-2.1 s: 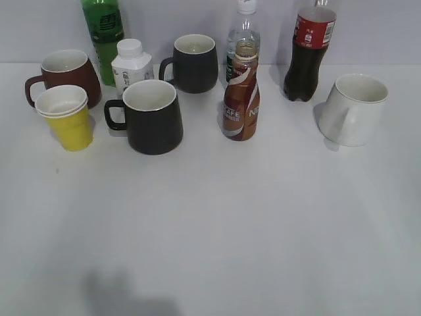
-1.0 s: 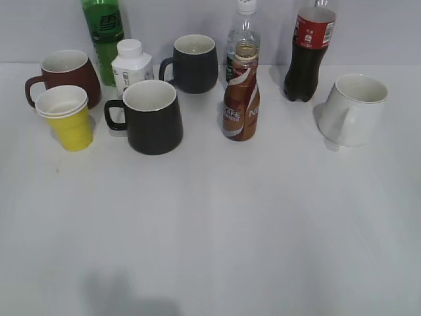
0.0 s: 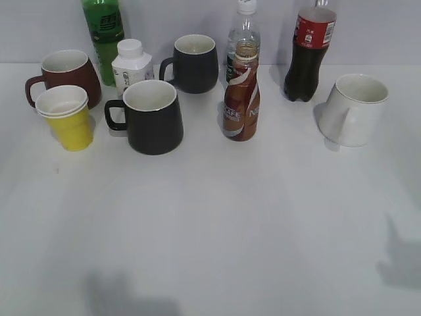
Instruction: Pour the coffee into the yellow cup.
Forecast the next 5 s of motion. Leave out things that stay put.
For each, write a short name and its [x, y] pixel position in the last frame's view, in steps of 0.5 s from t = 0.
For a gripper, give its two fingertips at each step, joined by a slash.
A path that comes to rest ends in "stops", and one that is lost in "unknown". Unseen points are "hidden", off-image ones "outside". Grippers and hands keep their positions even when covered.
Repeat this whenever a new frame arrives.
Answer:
yellow paper cup: [67, 118] [67, 118] [67, 118] [71, 114] [74, 110] [77, 107] [80, 105] [61, 111] [51, 142] [93, 175] [126, 181]
robot's left gripper: outside outside [14, 140]/[48, 146] [28, 133]/[68, 141] [58, 116]/[94, 123] [71, 103]/[104, 108] [75, 103]/[106, 107] [60, 109]/[81, 111] [57, 136]/[78, 144] [110, 170]/[124, 184] [136, 171]/[148, 188]
robot's right gripper: outside outside [387, 105]/outside [377, 106]/outside [377, 106]/outside [376, 107]/outside [345, 121]/[389, 111] [294, 113]/[331, 99] [251, 127]/[280, 114] [229, 119]/[255, 107] [217, 105]/[240, 93]

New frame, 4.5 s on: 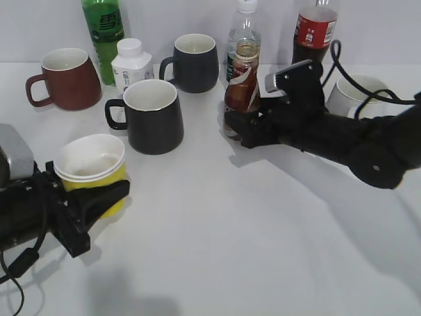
yellow paper cup: [93, 176] [127, 182] [154, 176] [174, 156] [199, 152] [205, 155] [206, 154] [208, 157] stops
brown Nescafe coffee bottle: [241, 94] [240, 94] [237, 90] [233, 80] [238, 79] [240, 83] [240, 83] [238, 86] stops
robot's left gripper: [111, 171]/[125, 185] [138, 171]/[150, 188] [171, 174]/[182, 191] [192, 155]/[203, 172] [209, 152]/[221, 168] [214, 153]/[226, 170] [215, 151]/[227, 168] [218, 156]/[229, 173] stops
robot's right gripper: [228, 118]/[254, 106] [217, 104]/[239, 93] [209, 113]/[227, 94] [215, 99]/[224, 67] [220, 96]/[223, 61] [227, 99]/[224, 65] [230, 99]/[223, 67] stops

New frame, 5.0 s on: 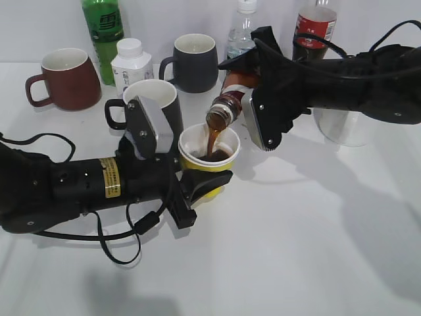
yellow paper cup: [209, 160] [204, 156] [199, 152] [194, 148] [145, 133] [94, 117] [54, 106] [70, 118] [74, 121] stops
brown Nescafe coffee bottle: [239, 89] [238, 86] [238, 83] [238, 80] [242, 72] [246, 64] [250, 57] [251, 59] [244, 77] [239, 93] [240, 96]
robot's left gripper: [218, 157]/[229, 175] [217, 158]/[229, 175] [217, 158]/[228, 175] [206, 146]/[219, 162] [146, 112]/[162, 124] [72, 90]/[91, 97] [63, 104]/[82, 110] [75, 117]/[95, 123] [73, 118]/[101, 127] [60, 131]/[92, 139] [32, 144]/[66, 147]
robot's right gripper: [232, 97]/[223, 67] [232, 97]/[223, 67] [232, 95]/[225, 63] [225, 98]/[229, 64] [217, 80]/[236, 57] [220, 70]/[243, 57] [221, 70]/[244, 57] [223, 73]/[246, 60] [216, 94]/[237, 82] [211, 107]/[234, 93] [223, 113]/[249, 99]

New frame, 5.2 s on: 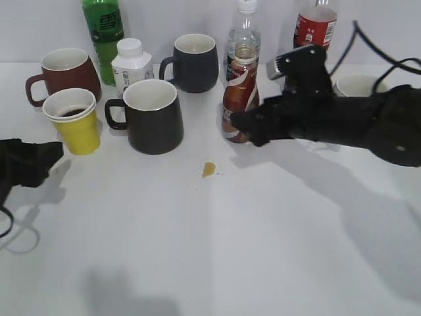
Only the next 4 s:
robot's left gripper: [23, 144]/[58, 146] outside outside outside stops
robot's right gripper: [233, 120]/[261, 107] [298, 120]/[334, 112] [411, 152]/outside outside outside stops

